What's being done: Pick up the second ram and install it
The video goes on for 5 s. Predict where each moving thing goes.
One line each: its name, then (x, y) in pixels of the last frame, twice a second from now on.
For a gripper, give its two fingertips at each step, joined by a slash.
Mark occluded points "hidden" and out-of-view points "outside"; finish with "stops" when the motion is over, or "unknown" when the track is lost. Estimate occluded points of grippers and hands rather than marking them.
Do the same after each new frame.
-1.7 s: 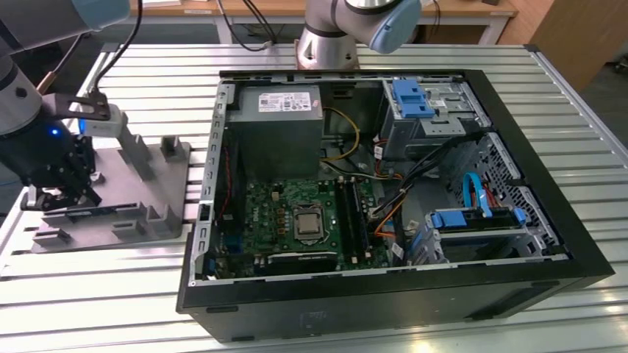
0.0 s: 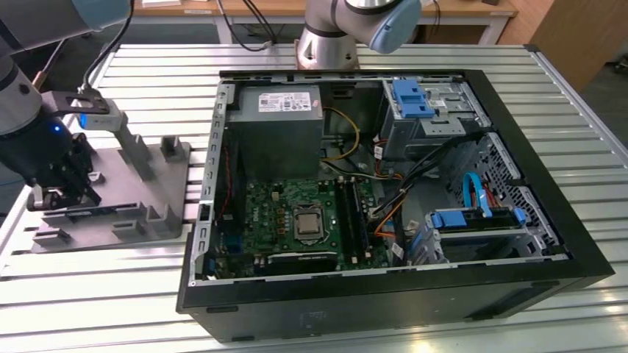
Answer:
gripper: (97, 209)/(97, 209) (97, 209)/(97, 209) (97, 209)/(97, 209) (99, 203)/(96, 215) (100, 202)/(95, 216) stops

